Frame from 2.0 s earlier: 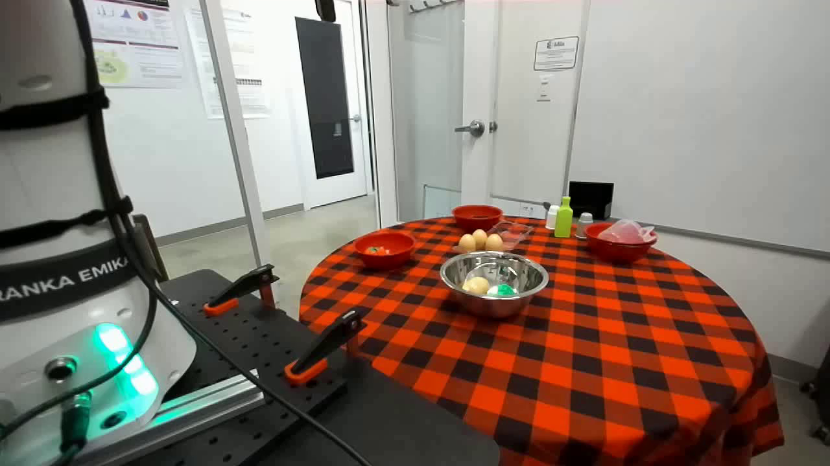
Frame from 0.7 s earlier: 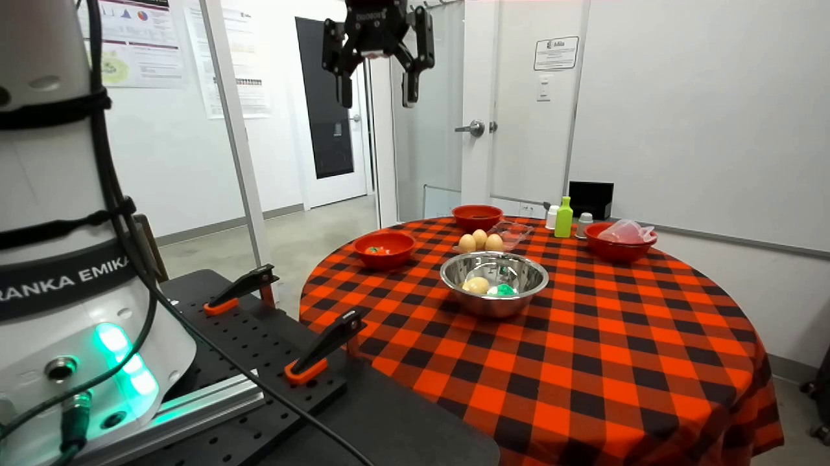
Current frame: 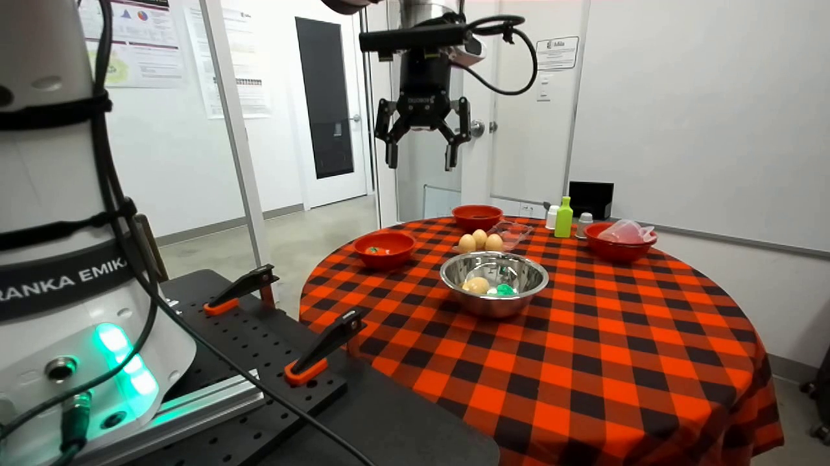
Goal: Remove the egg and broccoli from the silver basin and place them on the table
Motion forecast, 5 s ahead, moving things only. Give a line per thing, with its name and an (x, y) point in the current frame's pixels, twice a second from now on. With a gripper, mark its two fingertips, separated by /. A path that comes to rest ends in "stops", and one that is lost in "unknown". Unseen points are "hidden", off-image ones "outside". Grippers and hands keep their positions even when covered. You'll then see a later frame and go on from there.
gripper: (449, 172)/(397, 170) (480, 199)/(432, 197) (501, 212)/(454, 209) (499, 225)/(452, 220) (499, 247)/(453, 241) (504, 263)/(459, 258) (511, 269)/(467, 263) (515, 276)/(472, 270) (517, 285)/(474, 278) (512, 285)/(470, 278) (502, 288)/(461, 279)

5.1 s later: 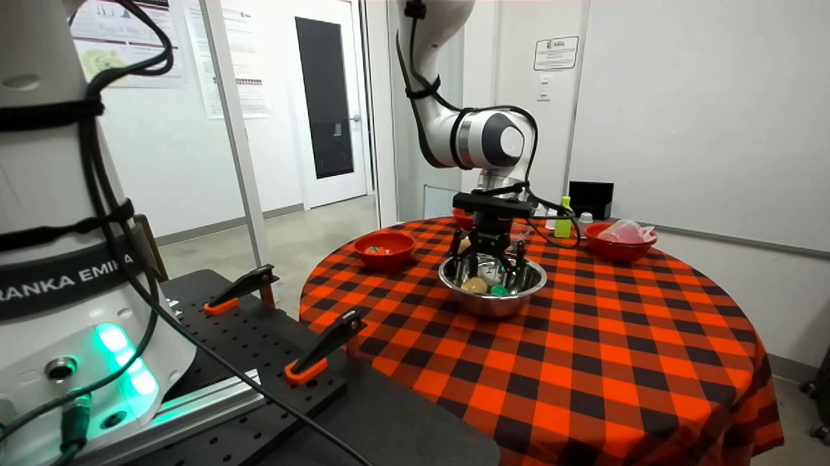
brown egg: (475, 287) (474, 286) (481, 285) (484, 282) (490, 266) (480, 243) (444, 236) (410, 245) (402, 265) (402, 280) (412, 279)
gripper: (502, 290)/(461, 280) (498, 294)/(463, 286) (492, 297)/(469, 291) (494, 295)/(473, 289) (502, 278)/(482, 273) (496, 253)/(475, 249) (454, 242)/(432, 238) (417, 253)/(396, 249) (414, 276)/(393, 271) (412, 292)/(392, 287) (427, 293)/(390, 284)

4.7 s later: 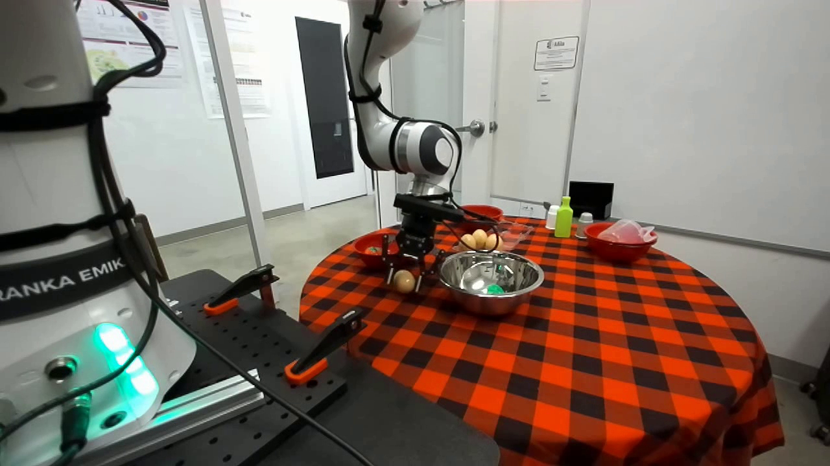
gripper: (416, 292)/(391, 286) (430, 293)/(391, 284) (434, 286)/(395, 277) (439, 260)/(401, 253) (468, 242)/(427, 237) (516, 246)/(470, 241) (528, 264)/(480, 257) (530, 282)/(484, 274) (528, 293)/(483, 285) (522, 300)/(478, 292) (518, 305)/(475, 297)

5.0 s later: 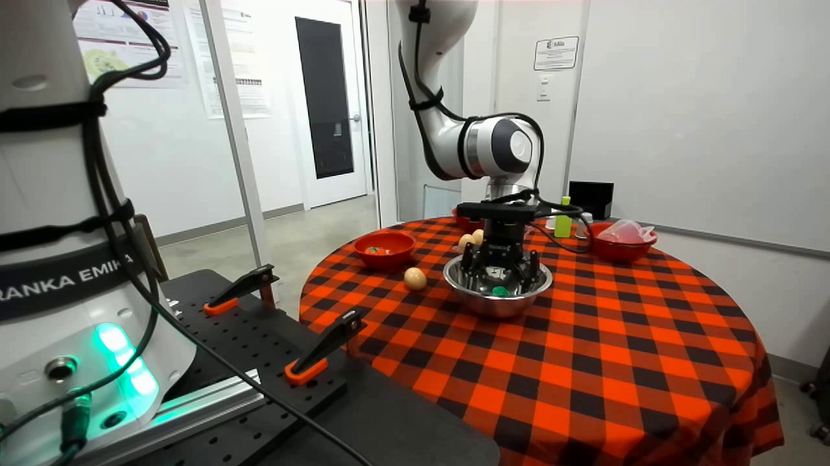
green toy broccoli: (499, 296) (499, 296) (499, 295) (498, 282) (488, 249) (442, 235) (408, 249) (399, 266) (399, 278) (398, 289) (398, 289)
gripper: (518, 305)/(475, 297) (516, 309)/(476, 302) (511, 311)/(483, 306) (515, 297)/(486, 292) (510, 255)/(482, 254) (456, 241)/(428, 239) (420, 255)/(392, 253) (415, 275)/(387, 275) (413, 289)/(386, 289) (418, 293)/(383, 292) (424, 291)/(383, 290)

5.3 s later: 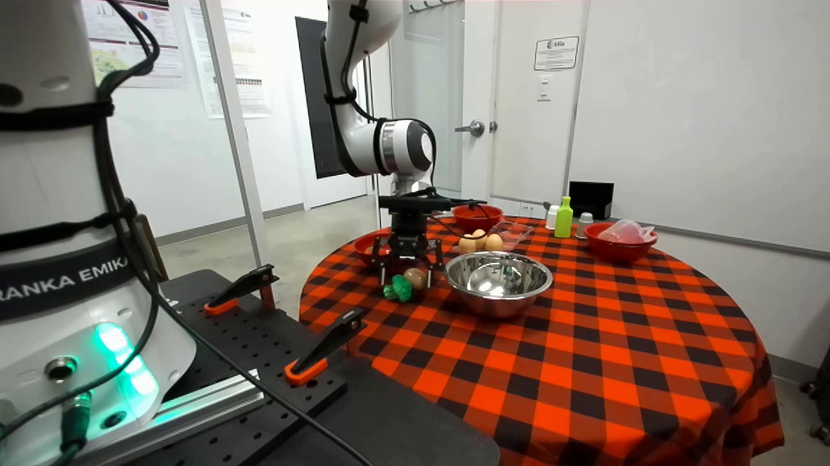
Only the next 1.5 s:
gripper: (428, 288)/(386, 287) (436, 267)/(395, 267) (446, 236)/(406, 237) (448, 228)/(408, 229)

